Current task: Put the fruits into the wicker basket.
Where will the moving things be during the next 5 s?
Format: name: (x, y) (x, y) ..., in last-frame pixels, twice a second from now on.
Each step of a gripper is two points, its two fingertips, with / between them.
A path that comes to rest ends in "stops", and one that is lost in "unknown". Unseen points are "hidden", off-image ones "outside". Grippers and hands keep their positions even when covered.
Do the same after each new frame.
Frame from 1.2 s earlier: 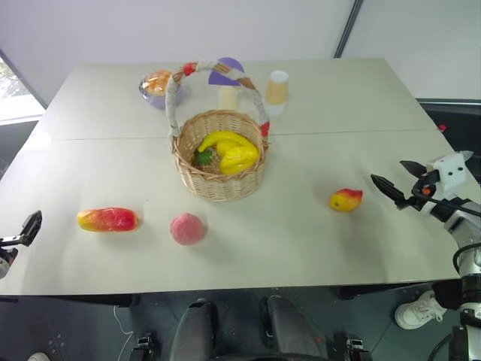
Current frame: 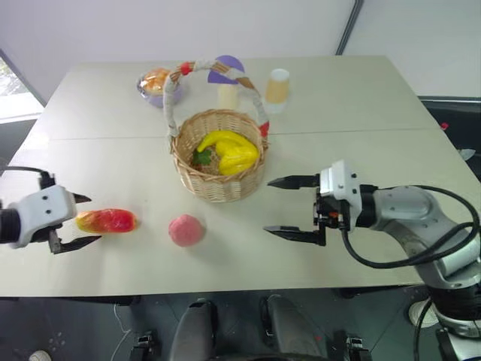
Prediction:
long red-yellow mango: (107, 220) (105, 218) (137, 198) (222, 151) (203, 155) stops
pink peach: (186, 229) (186, 229) (186, 229) (186, 229) (186, 229) (186, 229) (184, 179) (190, 118) (215, 152) stops
small red-yellow mango: hidden hidden hidden hidden hidden hidden hidden hidden (346, 200) (346, 200) (299, 181)
left gripper: (92, 199)/(102, 236) (105, 202)/(110, 231) (138, 180)/(147, 207) (214, 120)/(235, 155) (184, 143)/(202, 177) (175, 206)/(182, 239) (178, 169)/(189, 193) (182, 107)/(201, 132) (213, 131)/(226, 168) (248, 185)/(256, 225) (209, 167)/(225, 200)
right gripper: (267, 183)/(263, 228) (258, 183)/(251, 227) (256, 175)/(247, 218) (259, 160)/(248, 202) (257, 163)/(246, 204) (253, 168)/(242, 211) (249, 178)/(240, 221) (274, 177)/(262, 216) (338, 170)/(321, 203) (350, 180)/(340, 214) (304, 165)/(294, 196)

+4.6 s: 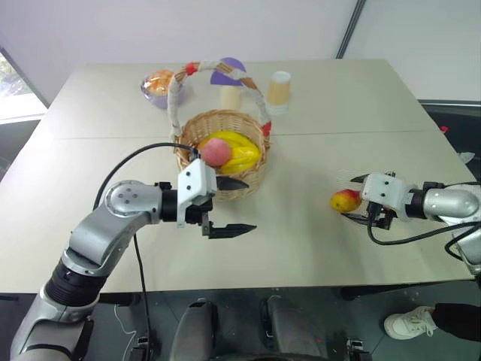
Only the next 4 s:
long red-yellow mango: (204, 154) (204, 154) (204, 154) (204, 154) (205, 153) (213, 145) (341, 99) (362, 120) (358, 120)
pink peach: (215, 152) (215, 152) (215, 152) (215, 152) (216, 151) (225, 147) (336, 120) (352, 134) (345, 135)
small red-yellow mango: (346, 200) (287, 176) (238, 149) (234, 141) (244, 143) (254, 139) (383, 96) (402, 134) (399, 133)
wicker basket: (219, 143) (219, 143) (219, 143) (219, 143) (221, 141) (233, 135) (364, 96) (383, 118) (376, 117)
yellow banana: (225, 140) (225, 140) (225, 140) (225, 140) (226, 140) (236, 137) (366, 105) (382, 128) (378, 128)
yellow bell pepper: (238, 159) (238, 159) (238, 159) (238, 161) (239, 162) (248, 158) (368, 122) (380, 143) (374, 143)
left gripper: (250, 187)/(257, 226) (199, 162)/(217, 194) (177, 151)/(200, 179) (181, 152)/(205, 178) (189, 154)/(213, 180) (198, 155)/(221, 182) (215, 150)/(234, 178) (212, 150)/(232, 177) (154, 148)/(180, 165)
right gripper: (349, 180)/(340, 214) (292, 162)/(282, 191) (243, 141)/(232, 165) (248, 129)/(232, 161) (265, 122)/(249, 144) (276, 115)/(265, 116) (407, 93)/(401, 90) (413, 104)/(404, 97) (383, 153)/(354, 171)

